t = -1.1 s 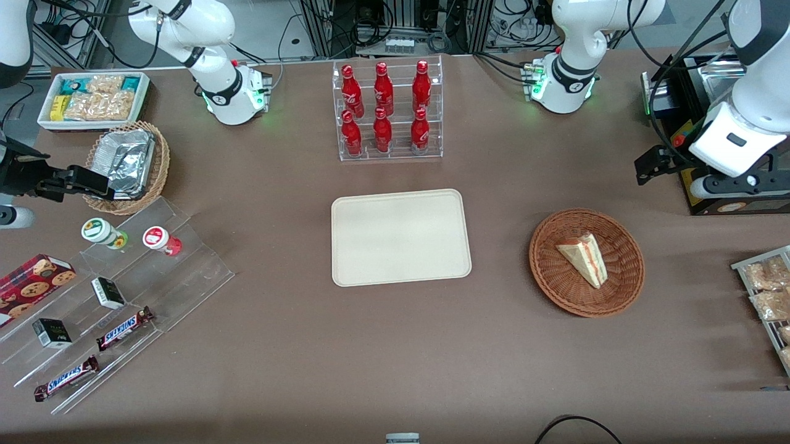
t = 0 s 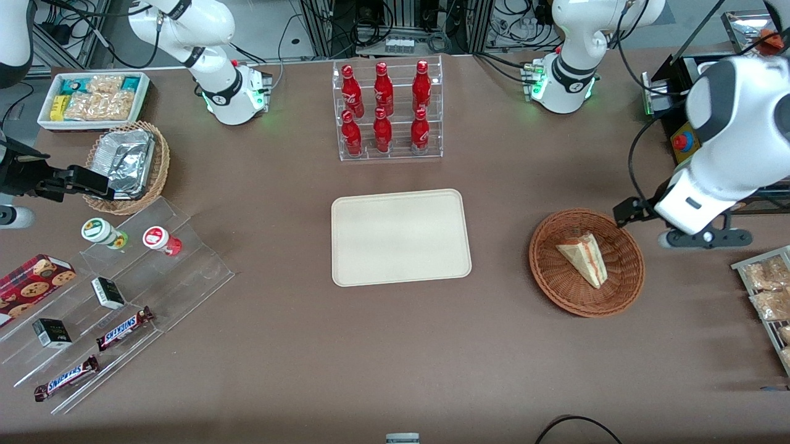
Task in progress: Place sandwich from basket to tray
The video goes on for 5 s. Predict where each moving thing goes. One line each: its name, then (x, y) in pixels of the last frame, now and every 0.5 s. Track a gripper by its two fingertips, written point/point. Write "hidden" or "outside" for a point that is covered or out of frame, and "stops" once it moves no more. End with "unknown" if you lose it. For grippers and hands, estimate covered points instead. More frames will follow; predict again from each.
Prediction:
triangular sandwich: (584, 259) (584, 259) (584, 259) (584, 259) (585, 262) (592, 255) (551, 245) (462, 238) (410, 242) (402, 241) (401, 241)
gripper: (620, 224)/(665, 223) (594, 248)/(630, 238) (581, 251)/(612, 237) (576, 250)/(606, 237) (578, 251)/(594, 244) (591, 246)/(600, 242) (553, 226)/(559, 225) (459, 215)/(465, 214) (409, 223)/(415, 222) (402, 225)/(408, 224) (396, 230)/(413, 229)

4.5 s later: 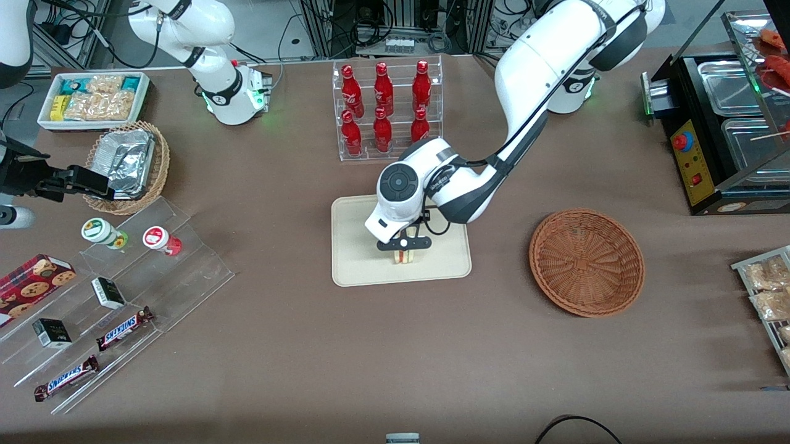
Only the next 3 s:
gripper: (402, 226)/(407, 225) (395, 231)/(414, 229) (404, 233)/(439, 228) (483, 221)/(526, 213) (572, 203)/(619, 195) (639, 190)/(688, 185) (664, 179)/(713, 175)

